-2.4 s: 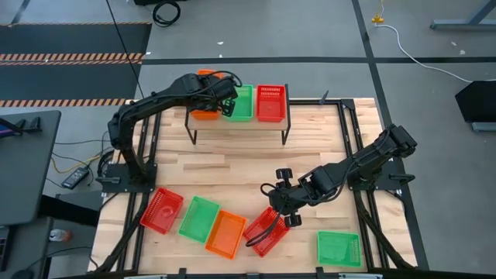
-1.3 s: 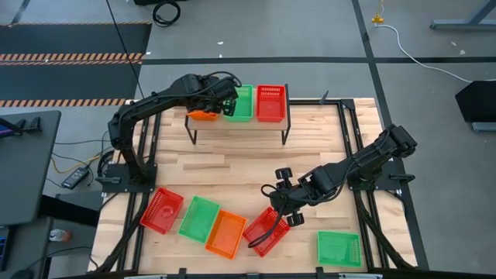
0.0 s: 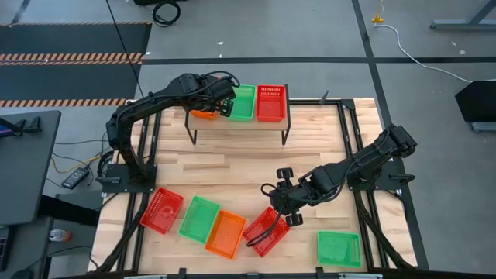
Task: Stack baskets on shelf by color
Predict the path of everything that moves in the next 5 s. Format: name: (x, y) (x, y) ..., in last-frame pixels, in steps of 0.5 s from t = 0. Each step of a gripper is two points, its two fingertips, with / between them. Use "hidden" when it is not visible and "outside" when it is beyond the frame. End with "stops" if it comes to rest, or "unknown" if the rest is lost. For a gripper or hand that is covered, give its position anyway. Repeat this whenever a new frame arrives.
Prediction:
robot's left gripper: (209, 102)/(210, 102) (208, 101)/(208, 101) (211, 103)/(215, 104) (209, 101)/(218, 104) (213, 101)/(217, 102) (215, 102)/(216, 102) (215, 102)/(217, 103) (210, 102)/(213, 104) (209, 117)/(210, 121) (207, 113)/(207, 118) (200, 114)/(199, 123)

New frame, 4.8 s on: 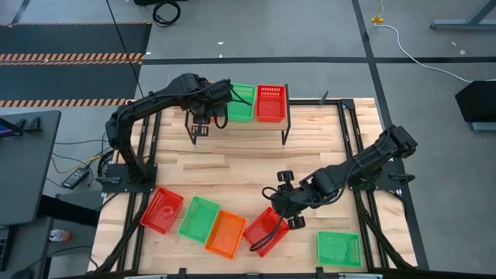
orange plastic basket: (208, 96) (209, 88) (212, 89) (213, 88) (210, 90) (198, 94) (200, 101) stops
orange plastic basket: (207, 100) (209, 92) (212, 92) (213, 90) (210, 91) (198, 96) (200, 104) stops
robot's left gripper: (205, 111)/(204, 118) (204, 110)/(202, 119) (199, 95)/(196, 105) (198, 88)/(196, 99) (203, 97)/(202, 104) (199, 109)/(199, 110) (203, 117)/(204, 119) (205, 119)/(205, 121) (203, 115)/(204, 121) (202, 111)/(203, 121) (212, 116)/(214, 123)
robot's right gripper: (278, 208)/(276, 199) (279, 207)/(277, 198) (279, 207)/(277, 197) (277, 200)/(275, 191) (277, 199)/(276, 190) (278, 198)/(276, 189) (278, 198)/(276, 189) (278, 199)/(276, 190) (279, 199)/(277, 190) (278, 197)/(276, 188) (263, 189)/(263, 179)

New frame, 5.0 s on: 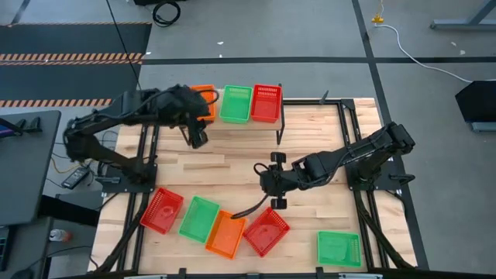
red plastic basket: (267, 232) (267, 232) (267, 232) (271, 227) (282, 204) (284, 200) (284, 200) (284, 193) (278, 173) (263, 136) (266, 100)
robot's left gripper: (211, 114)/(213, 121) (223, 140)/(225, 146) (225, 156)/(225, 163) (221, 170)/(221, 177) (219, 177)/(218, 182) (217, 181)/(217, 186) (217, 182)/(217, 186) (215, 187)/(215, 191) (215, 187)/(215, 191) stops
robot's right gripper: (263, 187)/(263, 178) (274, 198)/(275, 189) (283, 219)/(286, 211) (283, 219)/(286, 211) (286, 184)/(288, 176) (287, 214)/(288, 206) (287, 226)/(288, 217) (285, 217)/(285, 216) (281, 191)/(281, 191) (263, 155)/(263, 154) (263, 126)/(264, 125)

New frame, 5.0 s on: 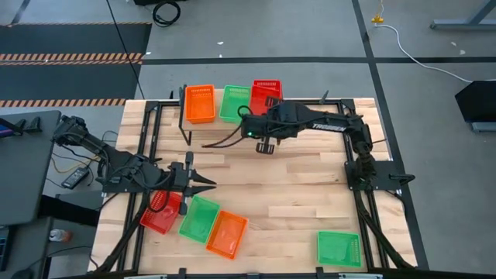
red plastic basket: (266, 100) (260, 87) (268, 85) (268, 94) (268, 99) (268, 103) stops
robot's left gripper: (216, 184)/(216, 187) (218, 175)/(218, 178) (218, 175)/(218, 178) (218, 176)/(218, 179) (218, 176)/(218, 179) (218, 176)/(218, 179) (218, 176)/(218, 179) (218, 174)/(218, 177) (212, 177)/(212, 180) (200, 179)/(200, 181) (203, 193)/(202, 201)
robot's right gripper: (263, 126)/(264, 125) (262, 105)/(262, 104) (266, 98)/(267, 98) (269, 107)/(269, 106) (267, 113)/(268, 112) (269, 119)/(269, 116) (268, 126)/(269, 118) (264, 165)/(265, 151) (256, 211)/(257, 198) (235, 206)/(237, 194) (247, 210)/(248, 198)

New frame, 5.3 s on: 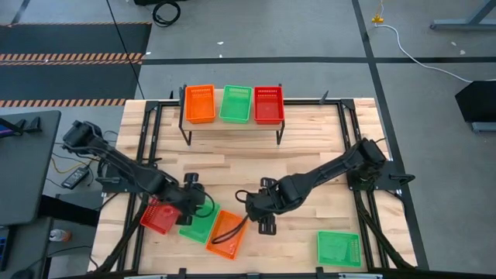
green plastic basket: (199, 219) (205, 207) (212, 186) (213, 178) (213, 177) (214, 175) (221, 173) (234, 158) (238, 122) (236, 99) (235, 96)
robot's left gripper: (204, 197)/(202, 208) (213, 187)/(212, 195) (215, 157)/(218, 165) (205, 158)/(209, 166) (204, 191)/(203, 200) (208, 187)/(208, 195) (218, 190)/(218, 190) (230, 177)/(230, 178) (236, 139)/(236, 139) (232, 115)/(232, 115) (231, 113)/(231, 113)
robot's right gripper: (259, 217)/(260, 205) (260, 219)/(260, 207) (260, 220)/(261, 207) (258, 217)/(259, 205) (256, 218)/(257, 206) (256, 219)/(257, 207) (258, 220)/(259, 207) (264, 226)/(265, 213) (262, 230)/(262, 217) (256, 218)/(255, 205) (253, 210)/(253, 198)

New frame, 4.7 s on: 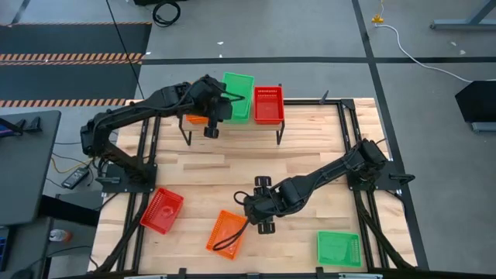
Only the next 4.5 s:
green plastic basket: (236, 94) (235, 97) (234, 100) stops
robot's left gripper: (232, 113)/(232, 113) (233, 116)/(233, 116) (232, 116)/(232, 117) (232, 114)/(232, 118) (231, 115)/(231, 119) (232, 120)/(232, 125) (232, 121)/(233, 124) (233, 120)/(233, 123) (237, 112)/(238, 117) (230, 112)/(230, 117)

